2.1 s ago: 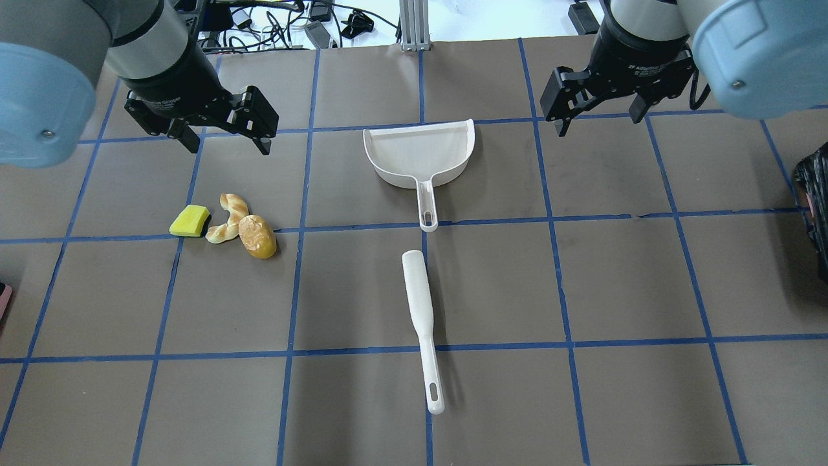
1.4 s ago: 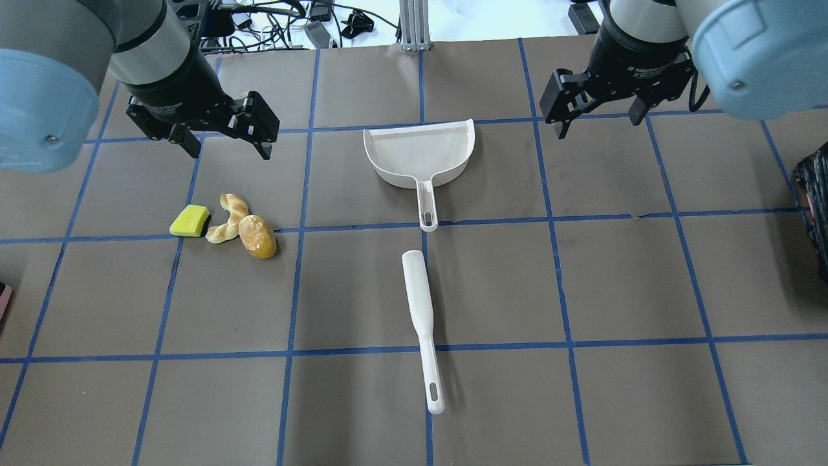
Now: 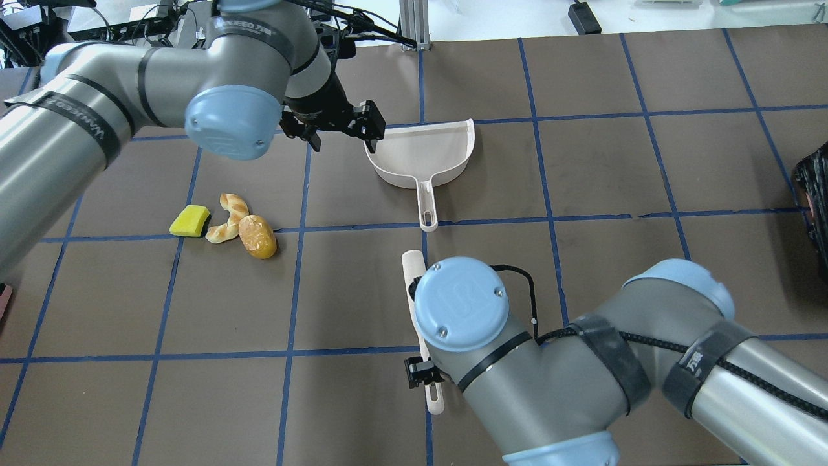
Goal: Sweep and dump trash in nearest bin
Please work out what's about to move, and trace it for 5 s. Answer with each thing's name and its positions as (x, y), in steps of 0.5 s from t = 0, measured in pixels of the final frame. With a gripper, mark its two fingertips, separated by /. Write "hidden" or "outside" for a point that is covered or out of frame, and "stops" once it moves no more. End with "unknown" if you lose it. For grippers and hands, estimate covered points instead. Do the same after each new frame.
white dustpan: (420, 162) (420, 162) (420, 162) (420, 162) (422, 163) (433, 161) (434, 135) (386, 110) (230, 133) (142, 172) (116, 200)
white hand brush: (423, 328) (423, 328) (423, 328) (423, 328) (423, 328) (423, 328) (412, 331) (415, 326) (452, 277) (472, 268) (417, 264)
robot's left gripper: (322, 149)/(373, 149) (379, 174)/(428, 177) (404, 192)/(449, 195) (412, 196)/(445, 199) (417, 199)/(440, 201) (424, 202)/(441, 203) (405, 166)/(422, 169) (296, 133)/(311, 139) (168, 150)/(179, 160) (60, 180)/(62, 193) (25, 199)/(21, 214)
robot's right gripper: (434, 375)/(492, 360) (418, 404)/(474, 388) (404, 403)/(456, 387) (406, 400)/(450, 386) (409, 398)/(449, 386) (414, 394)/(444, 385) (423, 395)/(439, 390) (423, 377)/(440, 373) (450, 341)/(467, 339) (459, 325)/(477, 328) (413, 321)/(429, 327)

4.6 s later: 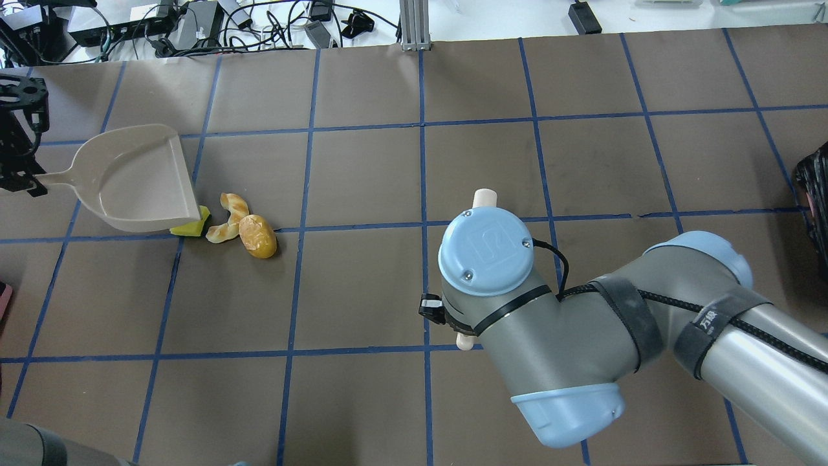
white dustpan: (128, 179) (114, 204) (108, 223) (115, 227) (118, 226) stops
white hand brush: (475, 267) (405, 264) (358, 261) hidden hidden hidden hidden hidden hidden hidden hidden
yellow sponge: (189, 220) (189, 220) (189, 220) (189, 220) (189, 220) (190, 220) (191, 219) (191, 218) (185, 213) (178, 204) (164, 204)
curved croissant: (229, 219) (229, 219) (229, 219) (229, 219) (229, 219) (228, 218) (227, 218) (226, 217) (211, 212) (197, 210) (182, 211)
golden bread roll: (257, 237) hidden hidden (257, 237) (257, 237) hidden hidden hidden hidden (212, 220) hidden
robot's left gripper: (49, 183)/(50, 197) (24, 201)/(19, 216) (38, 212)/(33, 227) (52, 218)/(46, 232) (56, 217)/(50, 231) (60, 217)/(54, 231) stops
robot's right gripper: (458, 325)/(475, 328) (399, 318)/(415, 323) (309, 313)/(323, 320) (247, 342)/(259, 352) (217, 340)/(228, 350) (211, 338)/(222, 348) (193, 335)/(206, 343) (187, 330)/(200, 336) (188, 330)/(202, 334) (185, 327)/(200, 330) (180, 321)/(196, 323)

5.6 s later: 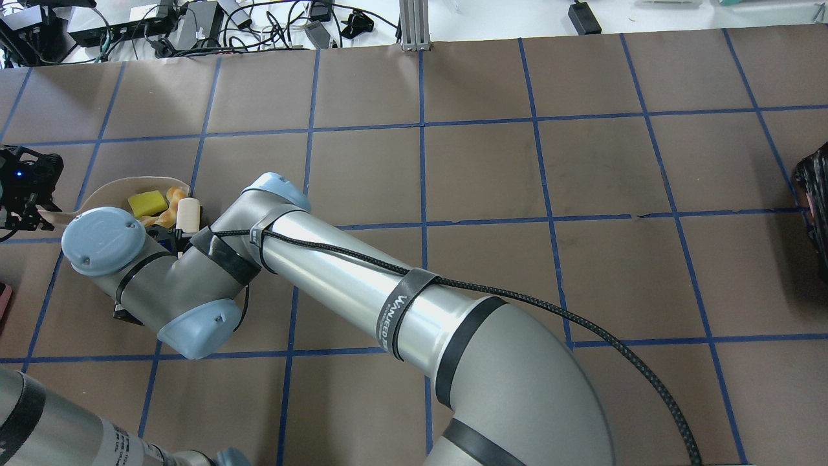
white dustpan: (122, 225) (122, 225) (122, 225) (124, 224) (126, 223) (115, 218) (68, 203) (23, 189) hidden hidden hidden
white hand brush: (182, 273) (165, 267) (154, 262) (218, 247) (282, 231) (340, 227) (380, 254) (418, 279) (419, 299) (420, 314) (422, 320)
yellow sponge: (147, 203) (142, 204) (136, 204) (136, 202) (136, 200) (121, 195) (66, 185) (14, 175) hidden hidden hidden
curved croissant: (164, 212) (159, 211) (155, 211) (155, 209) (155, 206) (141, 200) (89, 185) (40, 171) hidden hidden hidden
golden bread roll: hidden hidden hidden hidden hidden (120, 238) (74, 223) (30, 210) hidden hidden hidden
robot's left gripper: (63, 218)/(57, 232) (64, 218)/(58, 232) (64, 218)/(57, 231) (61, 215)/(55, 229) (59, 213)/(52, 227) (64, 213)/(58, 228) (13, 216)/(10, 231) outside outside outside outside
robot's right gripper: (171, 322)/(187, 321) (149, 316)/(166, 313) (137, 320)/(154, 316) (165, 294)/(183, 291) (255, 266)/(272, 266) (343, 295)/(360, 296) (395, 321)/(411, 322) (415, 343)/(431, 343) (411, 361)/(427, 360) (417, 381)/(434, 380) (413, 382)/(430, 381)

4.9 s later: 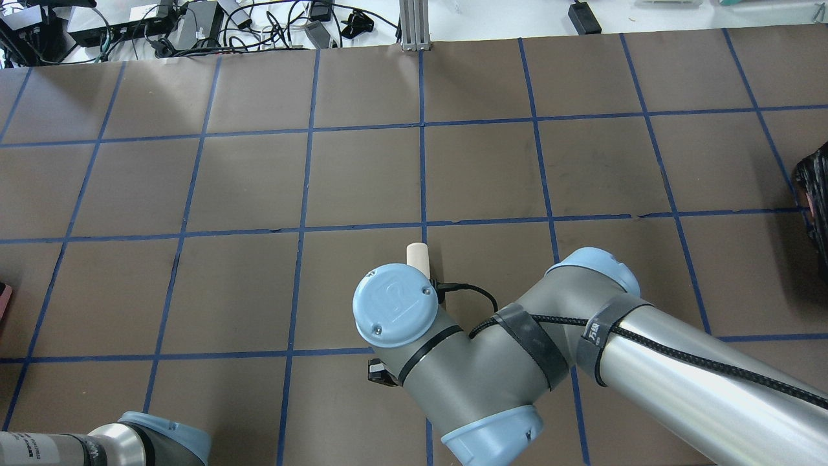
robot's right gripper: (415, 383)/(432, 382) (414, 382)/(430, 382) (417, 386)/(433, 385) (419, 388)/(436, 387) (420, 389)/(437, 388) (415, 389)/(446, 385) (404, 373)/(450, 367) (387, 284)/(446, 269) (474, 178)/(540, 156) (585, 142)/(656, 122) (599, 139)/(665, 124)

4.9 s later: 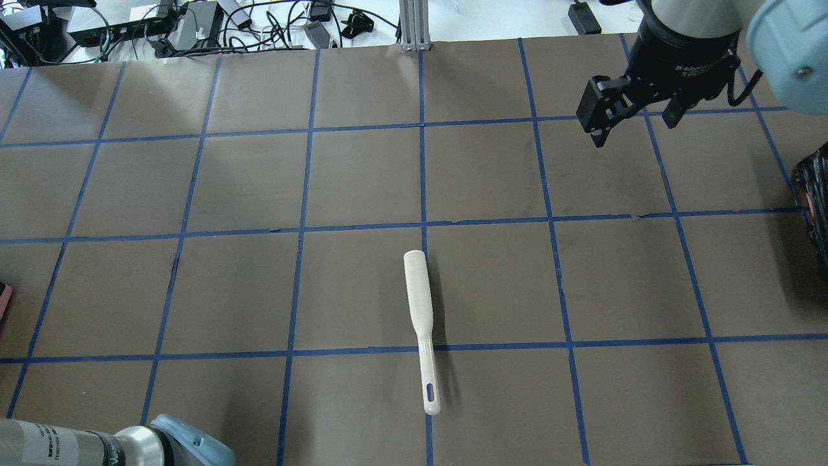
white dustpan: hidden hidden hidden hidden (19, 169) (76, 118) (184, 111) (307, 121) (387, 138) (413, 152) (426, 160)
robot's left gripper: outside outside outside outside outside (13, 144)/(32, 153) (175, 147)/(195, 151) (296, 159)/(314, 161) (372, 174)/(390, 176) (405, 190)/(422, 192) (413, 197)/(430, 198)
robot's right gripper: (599, 139)/(666, 123) (590, 140)/(659, 131) (580, 136)/(654, 134) stops

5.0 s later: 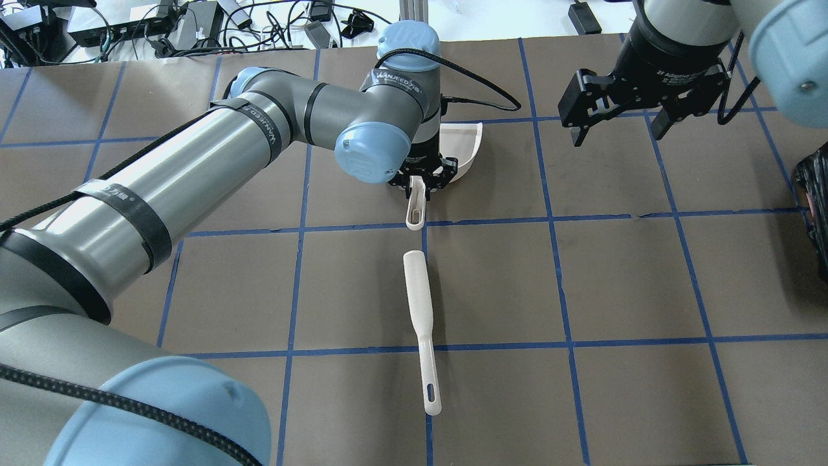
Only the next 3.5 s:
robot's left gripper: (413, 197)/(430, 198) (415, 203)/(431, 203) (414, 206)/(433, 207) (408, 201)/(449, 200) (379, 178)/(431, 174) (291, 137)/(347, 136) (174, 123)/(239, 123) (144, 141)/(211, 139)

